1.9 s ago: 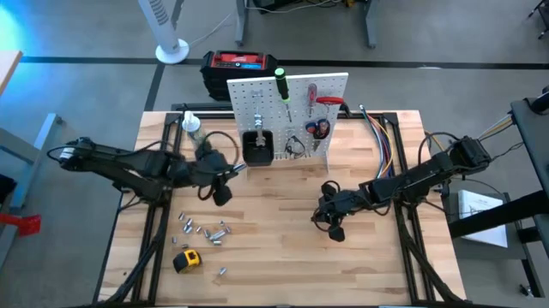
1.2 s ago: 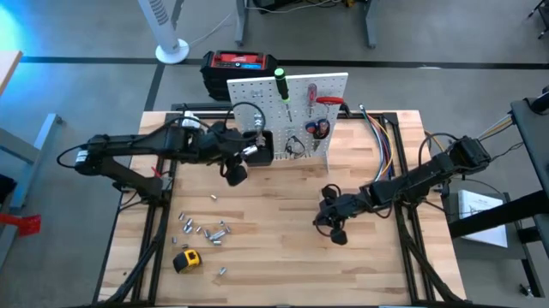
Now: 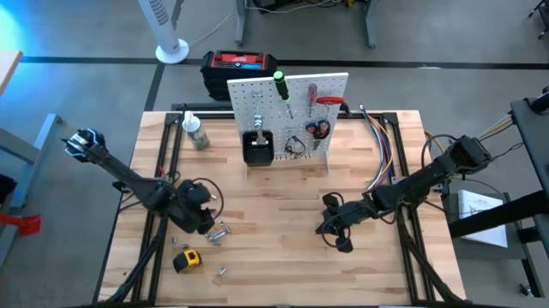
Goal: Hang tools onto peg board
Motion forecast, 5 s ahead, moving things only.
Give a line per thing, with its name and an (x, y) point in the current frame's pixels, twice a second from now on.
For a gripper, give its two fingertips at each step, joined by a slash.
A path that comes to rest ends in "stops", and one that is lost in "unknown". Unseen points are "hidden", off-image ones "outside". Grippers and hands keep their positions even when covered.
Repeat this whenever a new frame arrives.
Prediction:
small silver socket: (213, 197) (213, 197) (213, 197) (213, 197) (213, 197) hidden hidden hidden (234, 179) hidden hidden
robot's left gripper: (211, 201)/(215, 210) (202, 195)/(205, 203) (210, 194)/(212, 201) (212, 194)/(214, 202) (214, 197)/(216, 203) (217, 200)/(219, 206) (219, 204)/(219, 205) (229, 206)/(230, 207) (236, 184)/(237, 185) (240, 154)/(240, 156) (249, 143)/(251, 148)
robot's right gripper: (316, 233)/(316, 233) (315, 233)/(315, 233) (314, 233)/(314, 233) (314, 233)/(314, 233) (315, 233)/(315, 233) (316, 233)/(316, 233) (315, 222)/(315, 222) (319, 210)/(319, 210) (321, 201)/(321, 201) (323, 197)/(323, 197) (328, 198)/(328, 198)

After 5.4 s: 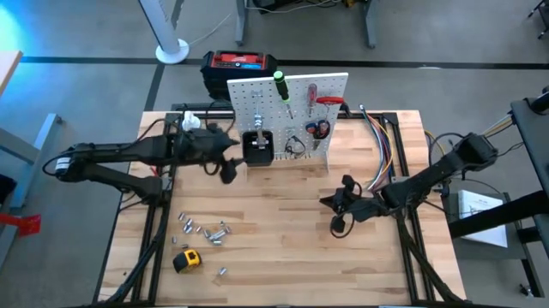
robot's left gripper: (242, 145)/(248, 159) (206, 188)/(213, 202) (176, 209)/(188, 218) (177, 216)/(187, 223) (175, 215)/(183, 221) (178, 214)/(186, 220) (189, 221)/(193, 224) (195, 218)/(196, 219) (202, 213)/(203, 213) (194, 216)/(199, 221) (198, 220)/(202, 226)

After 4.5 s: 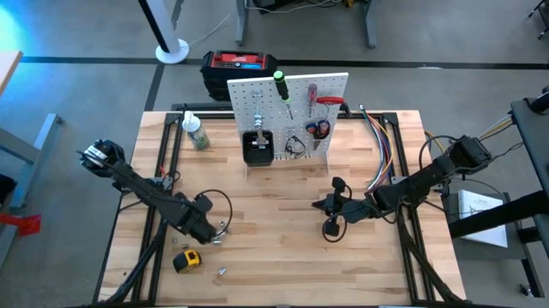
robot's left gripper: (194, 216)/(199, 221) (198, 220)/(202, 226) (202, 220)/(203, 222) (214, 204)/(215, 206) (224, 180)/(226, 182) (235, 161)/(237, 164) (252, 152)/(254, 155) (242, 146)/(251, 161) (212, 163)/(220, 176) (216, 205)/(221, 216) (215, 223)/(220, 233)

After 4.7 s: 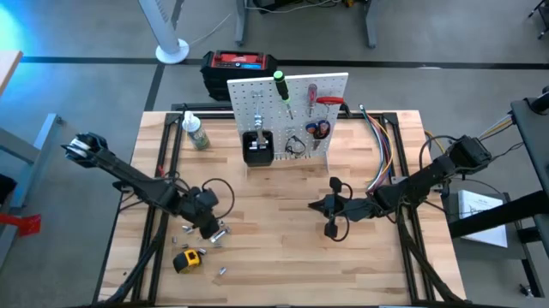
long silver socket: (219, 236) hidden hidden hidden (256, 160) (259, 155) (262, 152) stops
robot's left gripper: (213, 211)/(218, 221) (216, 228)/(220, 238) (219, 226)/(220, 230) (224, 220)/(225, 224) (246, 165)/(248, 168) (260, 150)/(262, 154) (256, 142)/(264, 157) (235, 179)/(241, 193) (228, 201)/(234, 212) (222, 206)/(230, 216) (224, 212)/(228, 217)

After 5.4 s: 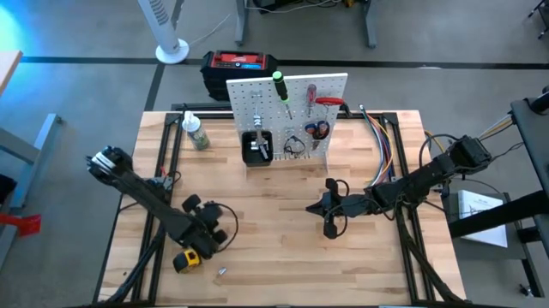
short silver socket: hidden hidden hidden hidden (231, 202) (234, 180) (244, 155) (256, 151) stops
robot's left gripper: (217, 214)/(218, 215) (203, 217)/(209, 225) (202, 217)/(211, 228) (205, 219)/(208, 223) (224, 212)/(227, 217) (240, 171)/(243, 176) (247, 146)/(252, 155) (229, 153)/(237, 170) (206, 197)/(207, 213) (215, 204)/(213, 216) (224, 200)/(222, 211)
robot's right gripper: (306, 209)/(306, 209) (305, 209)/(305, 209) (304, 209)/(304, 209) (304, 209)/(304, 209) (304, 209)/(304, 209) (304, 209)/(304, 209) (302, 202)/(302, 202) (297, 200)/(298, 197) (286, 214)/(287, 204) (286, 215)/(287, 205) (287, 219)/(287, 210)

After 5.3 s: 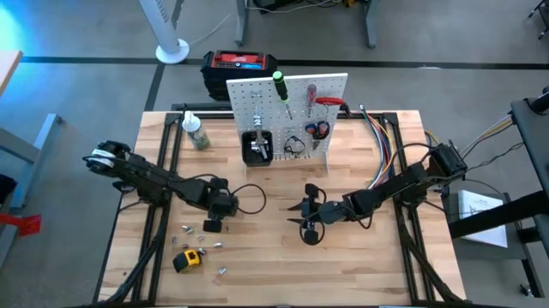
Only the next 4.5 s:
robot's left gripper: (225, 204)/(224, 210) (231, 211)/(230, 214) (244, 176)/(245, 179) (253, 147)/(255, 150) (244, 147)/(251, 161) (216, 223)/(219, 237) (215, 238)/(219, 251) (217, 242)/(219, 248) (220, 230)/(221, 233) (237, 166)/(238, 168)
robot's right gripper: (287, 218)/(288, 210) (288, 216)/(288, 212) (288, 215)/(288, 213) (287, 214)/(287, 209) (283, 210)/(285, 201) (261, 221)/(261, 210) (259, 219)/(260, 209) (261, 217)/(261, 209) (267, 213)/(267, 210) (279, 202)/(279, 201)

